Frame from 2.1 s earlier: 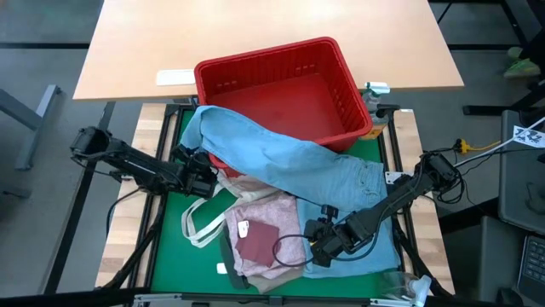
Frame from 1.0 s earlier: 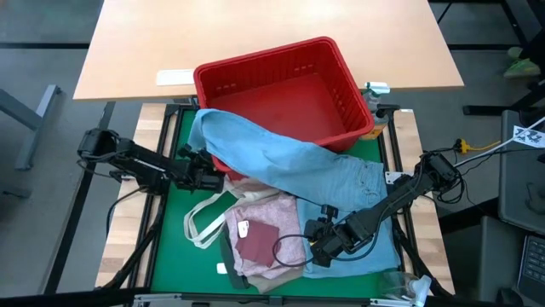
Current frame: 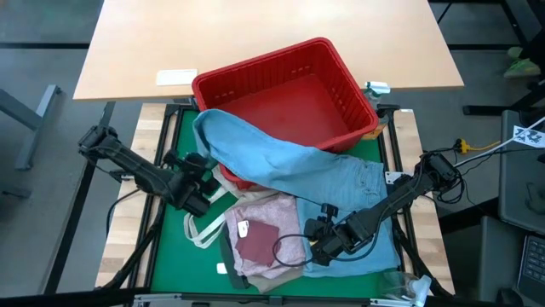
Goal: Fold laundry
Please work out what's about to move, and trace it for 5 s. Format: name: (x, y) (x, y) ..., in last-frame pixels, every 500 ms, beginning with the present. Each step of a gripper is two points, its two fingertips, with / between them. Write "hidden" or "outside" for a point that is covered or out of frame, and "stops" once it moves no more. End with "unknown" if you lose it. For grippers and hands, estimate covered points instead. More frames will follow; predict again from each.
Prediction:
light blue jeans: (312, 188) (312, 196) (311, 200) (311, 195) (311, 193) (312, 193) (314, 194) (313, 194) stops
red plastic basket: (282, 107) (282, 107) (281, 106) (281, 101) (280, 99) (280, 99) (280, 99) (280, 99) (278, 93) stops
white tote bag: (242, 188) (242, 188) (241, 186) (239, 182) (238, 179) (238, 178) (238, 178) (238, 178) (236, 173) stops
robot's left gripper: (202, 159)/(202, 159) (207, 192)/(207, 192) (234, 217)/(234, 217) (233, 178)/(233, 178) (222, 144)/(222, 144) (226, 152)/(226, 152) (239, 199)/(240, 199) (234, 176)/(234, 177) (230, 147)/(230, 148) (240, 163)/(240, 164) (230, 171)/(230, 171)

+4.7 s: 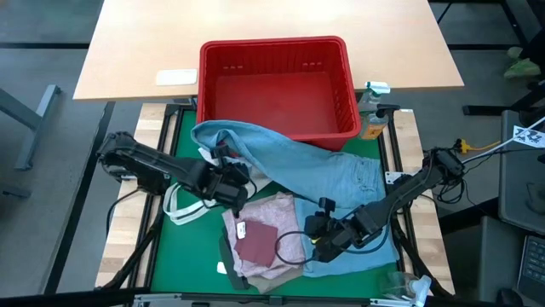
light blue jeans: (312, 191) (309, 191) (305, 190) (299, 185) (297, 184) (296, 184) (297, 188) (302, 197) (306, 200) stops
robot's left gripper: (239, 170)/(239, 170) (219, 168)/(219, 168) (188, 151)/(188, 152) (160, 112)/(160, 112) (145, 100)/(145, 100) (146, 110)/(146, 110) (154, 123)/(154, 123) (187, 159)/(187, 159) (212, 174)/(212, 174) (231, 179)/(231, 179) (240, 180)/(241, 180)
robot's right gripper: (305, 233)/(306, 224) (304, 231)/(306, 222) (305, 226)/(307, 217) (309, 211)/(312, 203) (302, 187)/(307, 180) (283, 177)/(288, 170) (284, 159)/(289, 154) (282, 158)/(287, 153) (278, 165)/(282, 160) (263, 187)/(264, 181) (257, 186)/(258, 180)

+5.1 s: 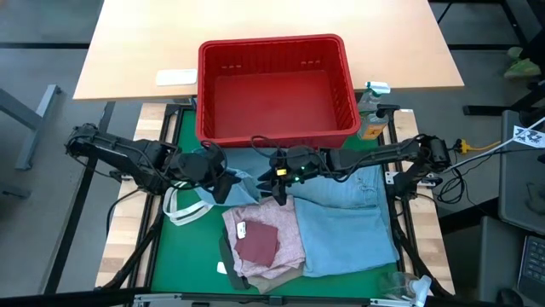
robot's left gripper: (240, 180)/(241, 180) (240, 180)/(240, 180) (240, 180)/(240, 181) (240, 180)/(240, 181) (240, 180)/(240, 180) (241, 176)/(241, 177) (241, 176)/(241, 176) (241, 175)/(242, 178) (231, 161)/(232, 167) (210, 165)/(213, 170) (219, 154)/(222, 160)
robot's right gripper: (257, 187)/(258, 180) (255, 183)/(256, 176) (254, 182)/(257, 173) (253, 186)/(255, 172) (250, 200)/(248, 186) (247, 192)/(247, 179) (243, 195)/(243, 183) (244, 189)/(244, 188) (257, 181)/(257, 181) (261, 171)/(261, 171) (265, 163)/(265, 163)

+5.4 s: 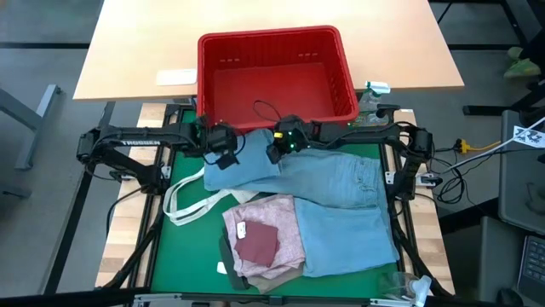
robot's left gripper: (222, 135)/(225, 140) (218, 129)/(221, 134) (221, 139)/(223, 144) (227, 163)/(228, 169) (228, 168)/(229, 173) (228, 168)/(229, 173) (228, 168)/(229, 173) (226, 171)/(227, 176) (218, 177)/(219, 182) stops
robot's right gripper: (269, 146)/(269, 146) (272, 147)/(272, 147) (285, 158)/(285, 158) (287, 155)/(287, 155) (287, 159)/(292, 155) (293, 171)/(299, 168) (288, 171)/(295, 167) (286, 175)/(293, 172) (290, 177)/(293, 176) (295, 179)/(295, 179) (302, 185)/(302, 185)

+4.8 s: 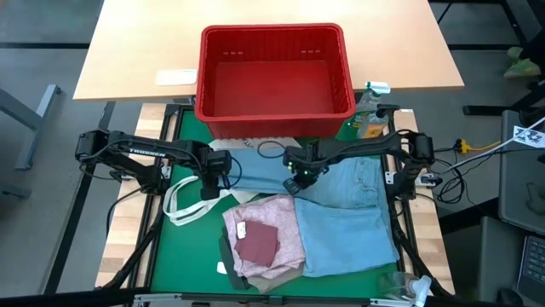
robot's left gripper: (215, 178)/(216, 184) (214, 178)/(215, 184) (215, 175)/(216, 181) (219, 165)/(220, 170) (225, 156)/(227, 161) (229, 145)/(232, 149) (223, 159)/(225, 163) (211, 178)/(212, 183) (214, 178)/(216, 183) stops
robot's right gripper: (300, 188)/(300, 188) (300, 185)/(302, 184) (298, 187)/(302, 184) (279, 177)/(282, 174) (275, 183)/(278, 180) (275, 184)/(278, 180) (274, 184)/(277, 180) (262, 178)/(265, 174) (251, 166)/(254, 161) (242, 164)/(244, 160) (245, 163)/(248, 159)

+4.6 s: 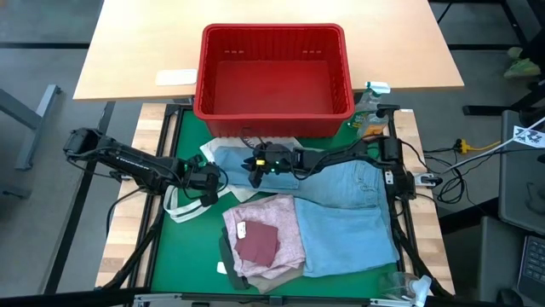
robot's left gripper: (214, 178)/(215, 183) (213, 175)/(217, 185) (212, 177)/(215, 182) (212, 191)/(212, 191) (207, 206)/(207, 206) (205, 210)/(207, 215) (204, 202)/(205, 207) (213, 171)/(215, 175) (215, 157)/(217, 161) (212, 154)/(215, 158) (209, 158)/(213, 163)
robot's right gripper: (242, 164)/(245, 160) (245, 162)/(248, 158) (249, 160)/(252, 156) (252, 160)/(255, 157) (252, 163)/(255, 159) (255, 165)/(258, 161) (252, 167)/(255, 163) stops

